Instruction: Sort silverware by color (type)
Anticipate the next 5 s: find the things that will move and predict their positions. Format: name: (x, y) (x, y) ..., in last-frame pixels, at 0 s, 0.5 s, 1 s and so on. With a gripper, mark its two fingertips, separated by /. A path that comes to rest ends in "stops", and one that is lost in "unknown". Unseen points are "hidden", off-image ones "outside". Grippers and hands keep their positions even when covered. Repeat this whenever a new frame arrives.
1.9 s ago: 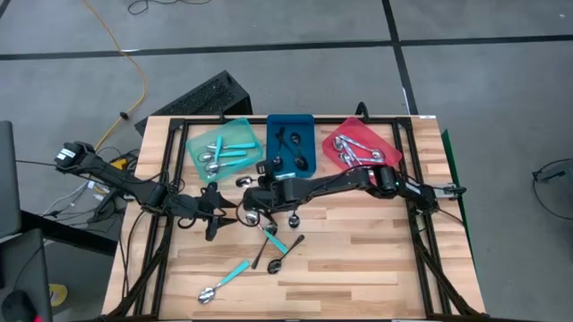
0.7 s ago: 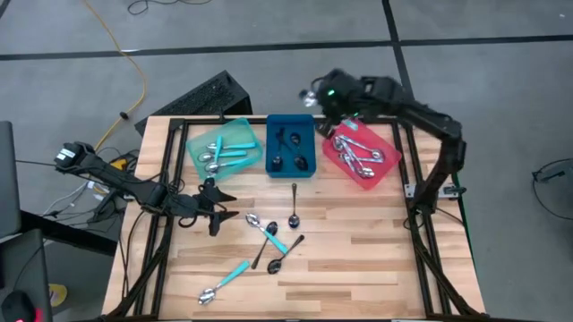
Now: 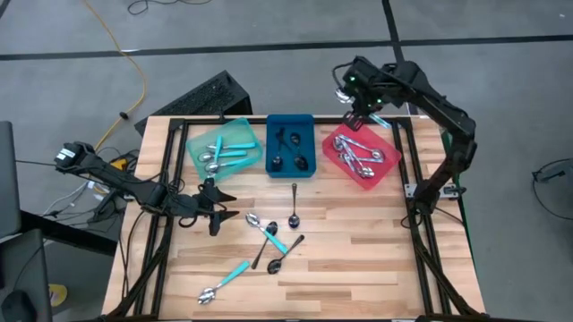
silver spoon: (364, 108) (373, 124) (362, 144) (360, 152) stops
robot's left gripper: (236, 199)/(239, 211) (236, 199)/(239, 211) (236, 199)/(239, 211) (236, 198)/(239, 211) (236, 198)/(239, 211) (236, 198)/(239, 211) (236, 198)/(239, 211) (237, 198)/(239, 211) (238, 200)/(240, 213) (241, 213)/(239, 226) (241, 218)/(238, 232)
robot's right gripper: (359, 110)/(360, 108) (367, 123)/(368, 122) (355, 144)/(357, 143) (354, 152)/(355, 151) (352, 155)/(354, 154) (350, 157)/(355, 154) (350, 152)/(356, 149) (354, 142)/(360, 138) (347, 155)/(352, 150) (326, 192)/(328, 185) (314, 215)/(315, 207)

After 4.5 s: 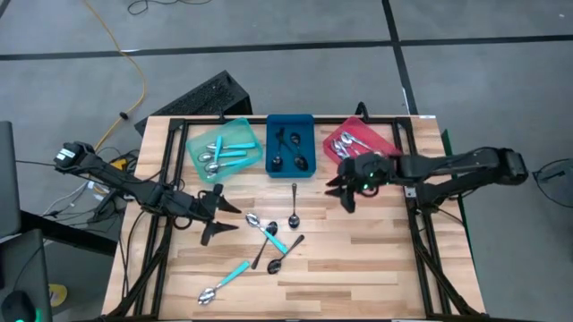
teal-handled spoon: (223, 283) (223, 283) (223, 283) (223, 283) (223, 283) (223, 282) (224, 279) (235, 258) (245, 250) (248, 240) (247, 225)
robot's left gripper: (241, 213)/(239, 226) (241, 218)/(238, 232) (230, 244)/(228, 258) (216, 267)/(219, 280) (221, 273)/(225, 286) (216, 273)/(220, 285) (217, 274)/(218, 275) (235, 258)/(235, 259) (249, 241)/(250, 242) (252, 245)/(252, 246) (249, 228)/(249, 229)
robot's right gripper: (326, 192)/(328, 185) (314, 215)/(315, 207) (312, 218)/(314, 211) (313, 225)/(315, 218) (315, 231)/(315, 223) (312, 231)/(313, 223) (313, 231)/(313, 223) (307, 229)/(307, 221) (296, 225)/(294, 215) (287, 233)/(285, 220) (260, 233)/(260, 215)

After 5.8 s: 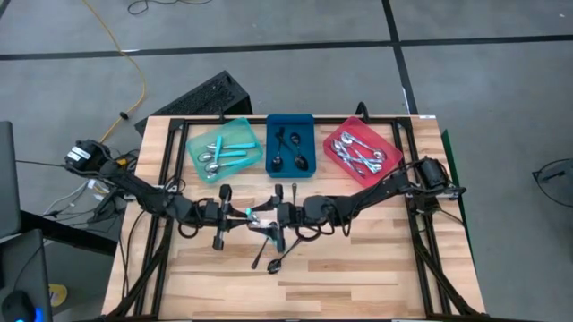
teal-handled spoon: (249, 220) (251, 216) (252, 214) (252, 211) (252, 207) (252, 196) (249, 171) (249, 149) (247, 133) (235, 135) (231, 144)
robot's left gripper: (252, 219)/(252, 220) (254, 218)/(254, 218) (254, 215)/(254, 216) (255, 209)/(255, 213) (253, 201)/(255, 213) (238, 206)/(239, 218) (233, 209)/(233, 222) (233, 215)/(232, 228) (227, 211)/(226, 223) (221, 208)/(220, 219) (221, 209)/(219, 221)
robot's right gripper: (249, 228)/(249, 210) (248, 218)/(249, 202) (248, 211)/(249, 207) (249, 210)/(249, 206) (251, 207)/(251, 204) (252, 203)/(253, 200) (245, 173)/(246, 170) (243, 138)/(245, 135) (246, 129)/(247, 126) (228, 134)/(229, 130) (228, 136)/(229, 133)

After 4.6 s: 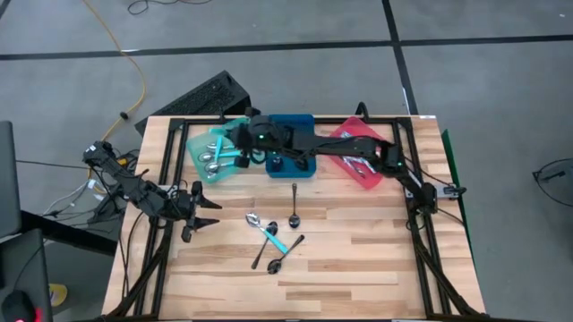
teal-handled spoon: (232, 138) (231, 146) (230, 147) (230, 150) (230, 153) (230, 154) stops
robot's right gripper: (226, 134)/(227, 131) (229, 138)/(230, 135) (225, 142)/(226, 139) (221, 146)/(222, 143) (225, 149)/(226, 146) (226, 153)/(225, 150) (227, 155)/(227, 153) (226, 158)/(225, 155) stops

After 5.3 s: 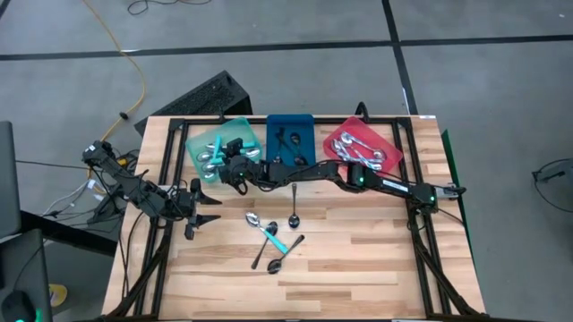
robot's right gripper: (225, 162)/(224, 153) (226, 146)/(226, 136) (270, 123)/(270, 110) (329, 139)/(337, 128) (313, 208)/(316, 195) (283, 226)/(290, 217) (293, 216)/(299, 208) (291, 210)/(298, 204) (293, 211)/(300, 205) (285, 210)/(291, 205) (283, 207)/(289, 203)

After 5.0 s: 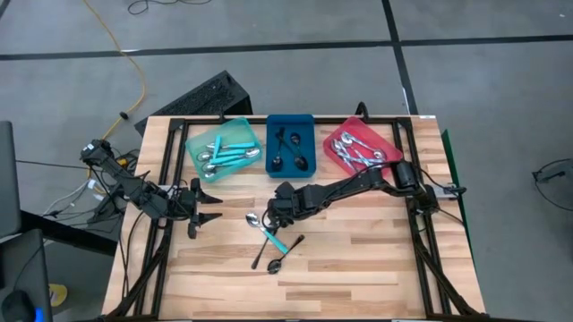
black spoon: hidden hidden (293, 207) (293, 207) (292, 207) (288, 207) (285, 207) (285, 210) (293, 217) (310, 223) (329, 227)
robot's right gripper: (283, 207)/(289, 203) (281, 209)/(286, 205) (281, 210)/(286, 206) (285, 209)/(290, 205) (284, 210)/(289, 207) (285, 212)/(289, 209) (287, 211)/(287, 211) (285, 208)/(286, 208) (296, 218)/(296, 218) (312, 224)/(312, 223) (334, 227)/(334, 226)

